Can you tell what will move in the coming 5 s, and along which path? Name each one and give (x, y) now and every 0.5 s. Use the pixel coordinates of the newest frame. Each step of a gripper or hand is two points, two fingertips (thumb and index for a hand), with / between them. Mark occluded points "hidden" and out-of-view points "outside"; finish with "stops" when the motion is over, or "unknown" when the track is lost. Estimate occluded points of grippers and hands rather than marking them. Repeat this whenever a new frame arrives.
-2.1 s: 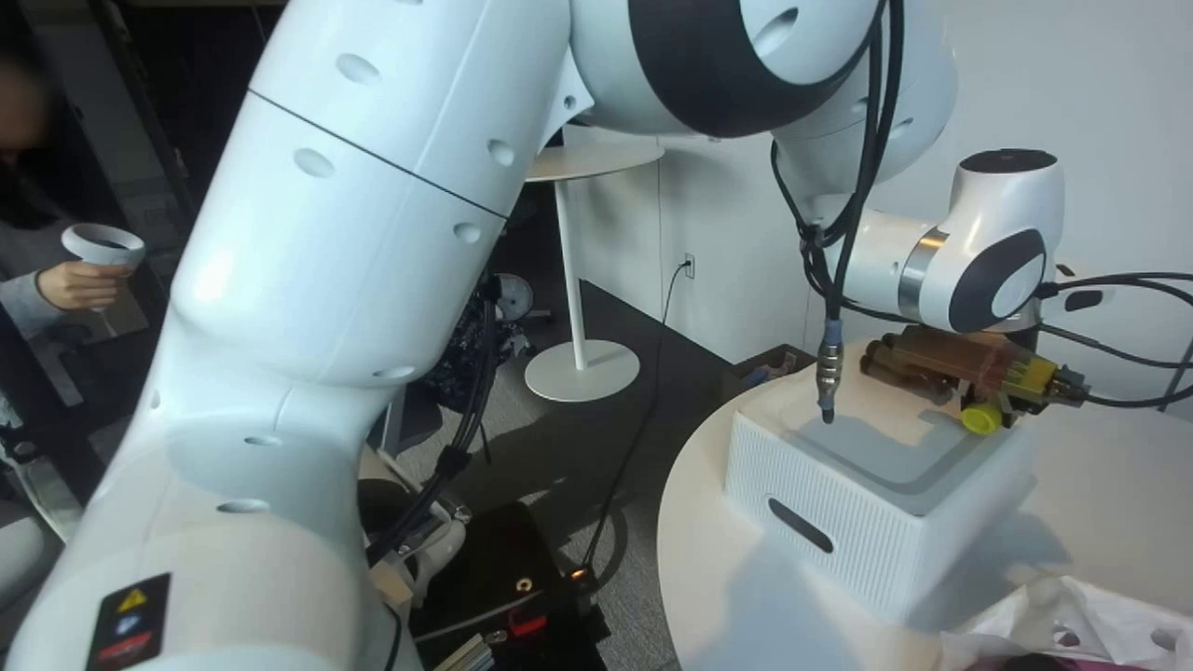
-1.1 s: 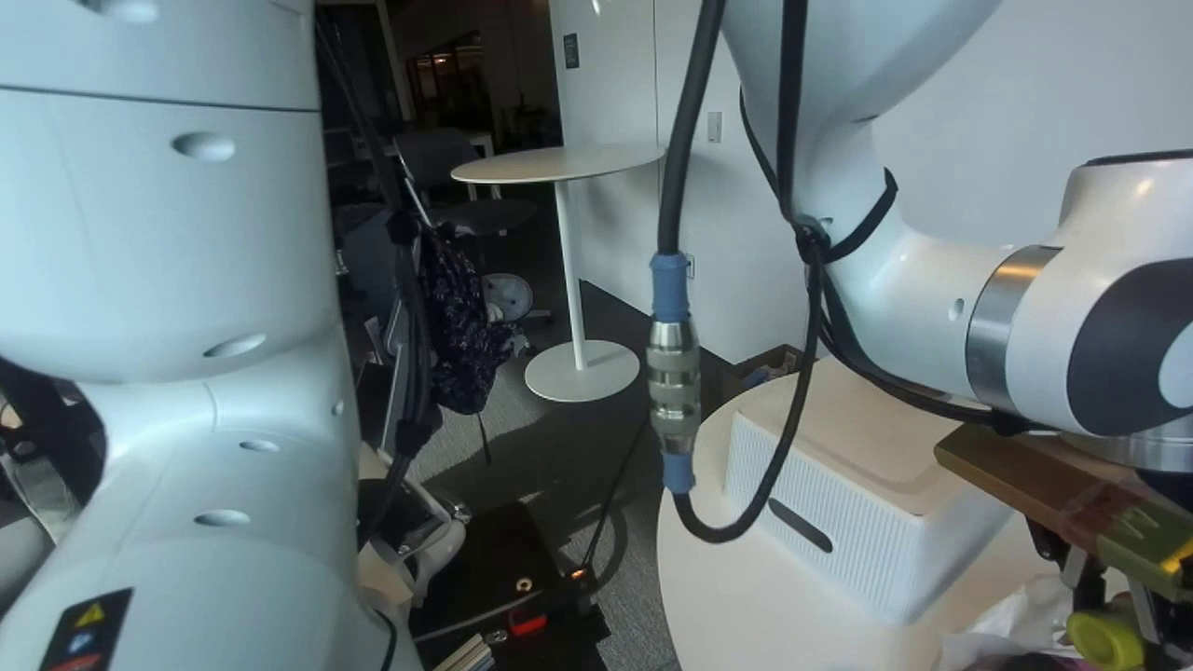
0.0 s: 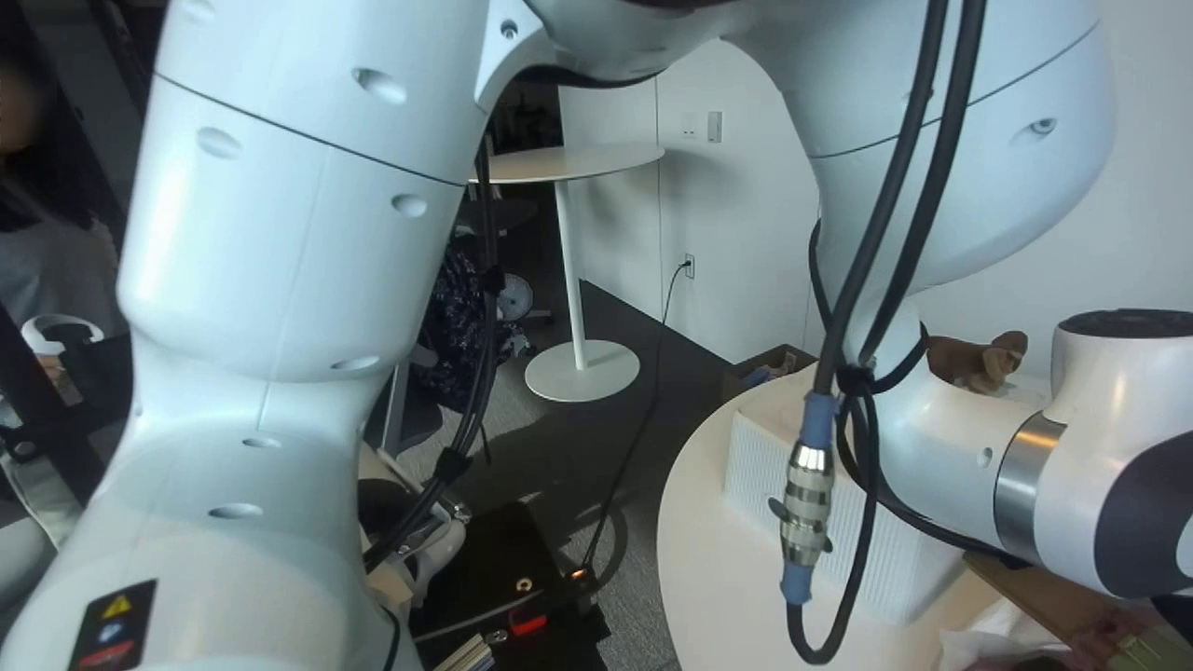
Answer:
brown plush toy: (941, 363) hidden (941, 363) (941, 363) (941, 363) (937, 362) (932, 360) (954, 374) (1025, 386) (1084, 492) (1072, 614)
white VR controller: (62, 349) hidden hidden hidden hidden hidden (248, 270) (142, 258) (4, 250) hidden hidden
human hand: (45, 354)/(62, 365) outside outside outside outside outside (244, 278)/(267, 285) (149, 265)/(183, 272) outside outside outside
gripper: outside (1151, 598)/(1030, 534) (958, 391)/(882, 360) (932, 363)/(866, 339) (938, 364)/(877, 341) (952, 374)/(898, 354) (947, 369)/(927, 362) (964, 380)/(959, 378) (1030, 386)/(1023, 384) (1137, 482)/(1127, 477) outside

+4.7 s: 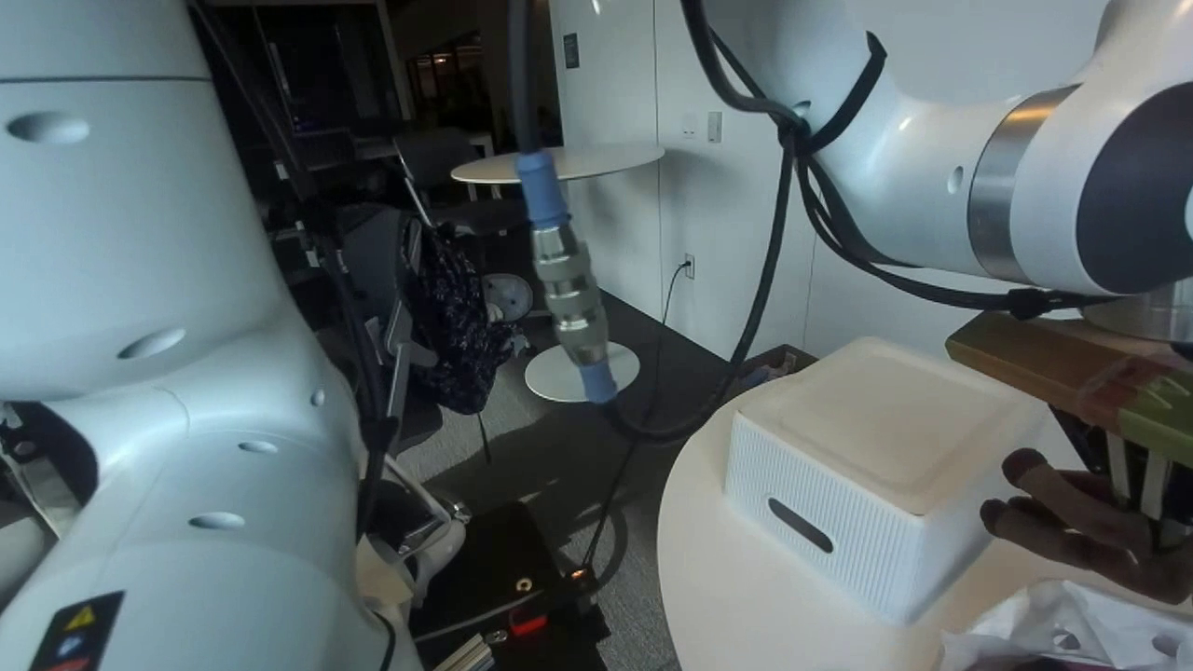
brown plush toy: (1104, 527) (1057, 649) (1031, 658) hidden hidden hidden (1035, 664) (1035, 664) hidden hidden hidden
white VR controller: hidden hidden hidden hidden (108, 449) hidden hidden hidden hidden hidden (141, 430)
gripper: (1163, 547)/(1151, 540) outside outside outside outside outside (1180, 667)/(1030, 602) (953, 640)/(853, 587) outside/(871, 648) outside outside

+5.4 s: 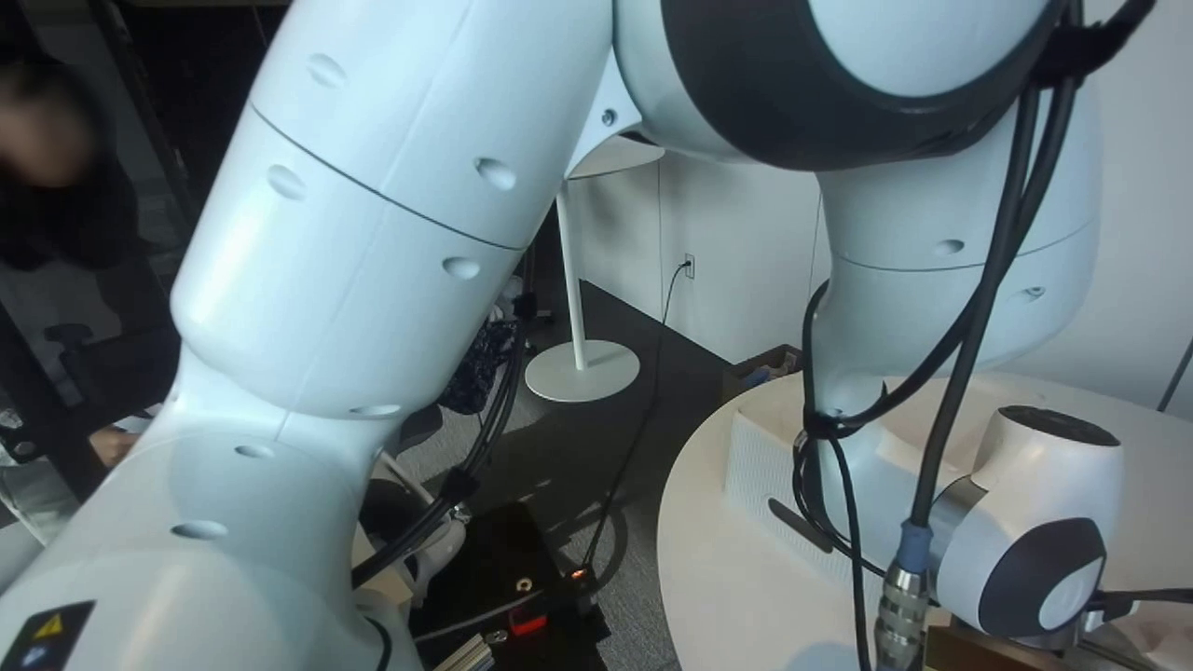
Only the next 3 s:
brown plush toy: hidden hidden hidden hidden (1141, 613) (1080, 627) (1035, 630)
white plastic bag: (1076, 647) (1076, 647) hidden (1085, 645) (1095, 597) (1060, 600) (1035, 609)
white VR controller: (136, 436) (127, 436) (98, 449) hidden hidden hidden hidden
gripper: outside outside outside (951, 656)/(949, 652) (1058, 493)/(1055, 490) (964, 519)/(963, 517) (981, 548)/(955, 522)

